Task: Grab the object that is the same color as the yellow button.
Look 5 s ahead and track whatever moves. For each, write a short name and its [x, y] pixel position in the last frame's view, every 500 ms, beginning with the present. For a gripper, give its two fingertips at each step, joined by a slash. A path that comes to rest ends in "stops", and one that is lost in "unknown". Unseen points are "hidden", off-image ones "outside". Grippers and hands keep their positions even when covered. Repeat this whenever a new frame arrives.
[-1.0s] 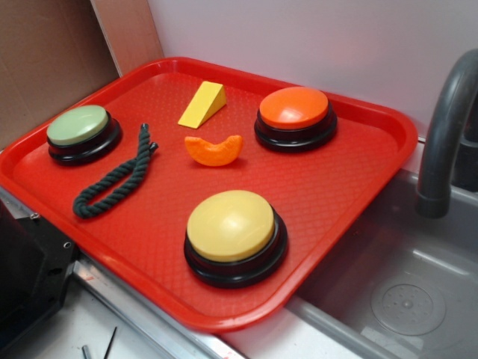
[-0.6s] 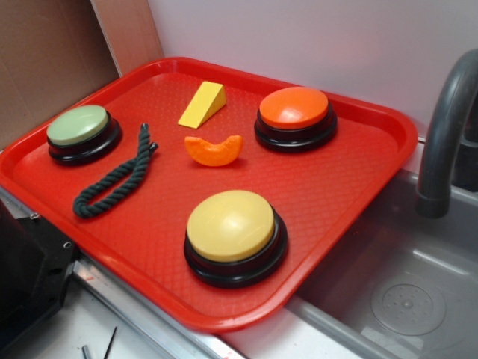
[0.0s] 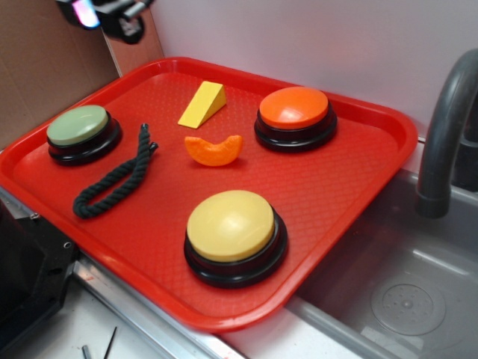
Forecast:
yellow wedge block: [204, 104] [204, 104] [204, 104] [204, 104] [204, 104] [204, 104] [204, 104] [195, 99] [169, 76] [121, 34] [75, 5]
robot's right gripper: [96, 31]/[130, 41] [142, 51]/[177, 64] [148, 55]/[185, 67] [164, 64]/[203, 70] [178, 93]/[214, 99] [194, 97]/[230, 105] [198, 100]/[233, 108] [201, 101]/[229, 107] [186, 89]/[213, 96] [130, 26]/[161, 32] [94, 1]/[124, 8]

